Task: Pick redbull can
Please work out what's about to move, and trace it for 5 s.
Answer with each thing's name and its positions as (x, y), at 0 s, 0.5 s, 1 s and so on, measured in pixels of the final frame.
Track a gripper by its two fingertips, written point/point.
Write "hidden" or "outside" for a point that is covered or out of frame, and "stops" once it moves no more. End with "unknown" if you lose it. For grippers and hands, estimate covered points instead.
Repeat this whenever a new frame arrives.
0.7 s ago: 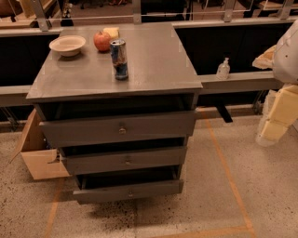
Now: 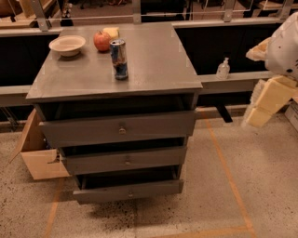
robot gripper: (248, 125)/(247, 55) (216, 94)/(229, 34) (189, 77)/(210, 24) (166, 68)/(189, 20) (153, 63)/(181, 18) (145, 62)/(177, 19) (136, 64)/(169, 26) (127, 68)/(157, 34) (119, 69)/(148, 37) (113, 69)/(138, 40) (108, 64)/(119, 47)

